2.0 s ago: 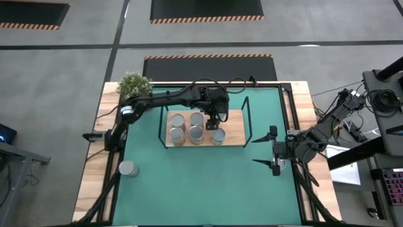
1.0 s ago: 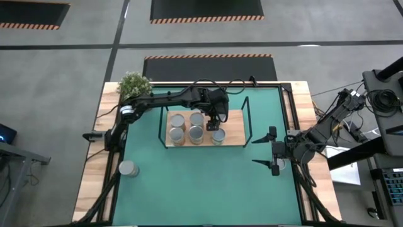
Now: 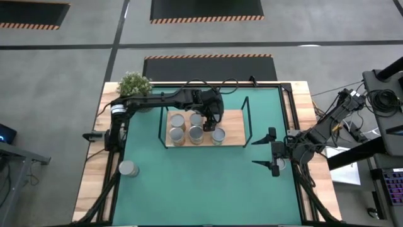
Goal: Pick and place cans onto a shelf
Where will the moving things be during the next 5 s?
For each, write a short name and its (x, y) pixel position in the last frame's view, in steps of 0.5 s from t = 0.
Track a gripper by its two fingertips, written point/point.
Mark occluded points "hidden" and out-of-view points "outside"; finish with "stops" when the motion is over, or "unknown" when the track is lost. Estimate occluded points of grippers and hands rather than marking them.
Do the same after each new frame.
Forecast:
robot's left gripper: (217, 111)/(217, 122) (216, 111)/(216, 122) (216, 111)/(216, 122) (216, 111)/(216, 123) (216, 111)/(216, 123) (215, 110)/(216, 122) (215, 110)/(215, 124) (223, 114)/(221, 128) (214, 129)/(213, 136) (200, 133)/(201, 135) (189, 121)/(189, 123)
robot's right gripper: (252, 161)/(251, 145) (252, 161)/(251, 145) (252, 161)/(251, 145) (252, 161)/(251, 146) (252, 161)/(251, 146) (252, 161)/(251, 145) (252, 161)/(251, 146) (252, 161)/(251, 146) (248, 164)/(248, 148) (233, 152)/(235, 139) (216, 129)/(216, 128)

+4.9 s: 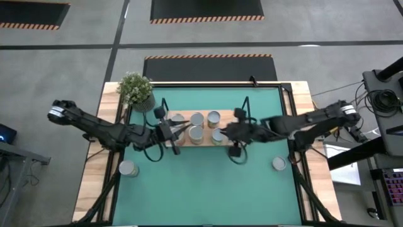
robot's right gripper: (220, 131)/(220, 130) (213, 119)/(213, 119) (214, 118)/(214, 118) (218, 119)/(218, 119) (218, 118)/(218, 118) (218, 117)/(218, 117) (230, 141)/(230, 141) (255, 172)/(255, 171) (279, 166)/(280, 166) (278, 166)/(284, 163) (273, 166)/(286, 160)

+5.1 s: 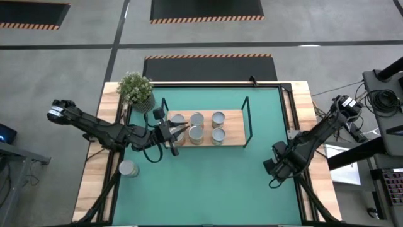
robot's right gripper: (273, 165)/(286, 159) (271, 167)/(282, 162) (269, 170)/(279, 166) (245, 168)/(252, 159) (230, 145)/(237, 134) (236, 137)/(236, 124) (234, 143)/(233, 131) (233, 143)/(232, 131) (237, 143)/(235, 131) stops

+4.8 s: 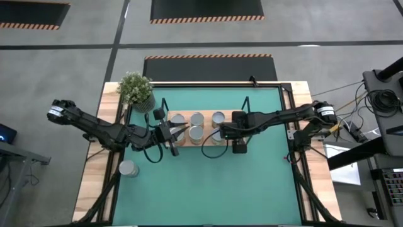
robot's right gripper: (234, 140)/(234, 127) (232, 145)/(232, 131) (233, 142)/(234, 129) (234, 143)/(235, 130) (235, 142)/(236, 130) (233, 141)/(235, 128) (233, 140)/(234, 127) (234, 138)/(235, 131) (235, 137)/(235, 137) (235, 139)/(235, 139) (237, 141)/(237, 141)

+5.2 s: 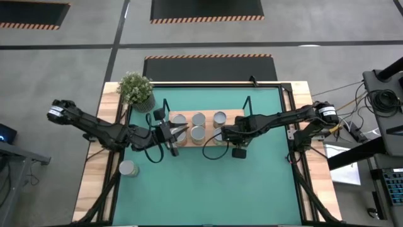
robot's left gripper: (188, 124)/(189, 126) (188, 126)/(189, 128) (179, 161)/(179, 163) (177, 168)/(178, 170) (176, 156)/(177, 158) (180, 144)/(181, 146) (181, 141)/(182, 143) (180, 168)/(180, 170) (140, 168)/(141, 170) (122, 168)/(127, 169) (117, 166)/(133, 170)
robot's right gripper: (235, 140)/(235, 140) (236, 137)/(236, 137) (232, 144)/(232, 144) (233, 151)/(233, 151) (239, 147)/(239, 147) (246, 141)/(246, 141) stops

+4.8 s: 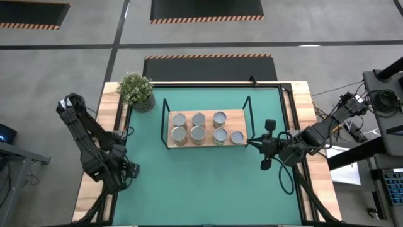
tall can with pale label: hidden hidden hidden hidden hidden hidden (179, 132) (183, 98) (185, 84) stops
robot's left gripper: (118, 167)/(131, 170) (117, 165)/(134, 169) (121, 166)/(135, 170) (122, 169)/(135, 173) (122, 171)/(136, 175) (152, 158)/(163, 166) (172, 127)/(182, 139) (177, 86)/(188, 96) (180, 78)/(190, 86) (180, 79)/(190, 88) (178, 75)/(188, 84)

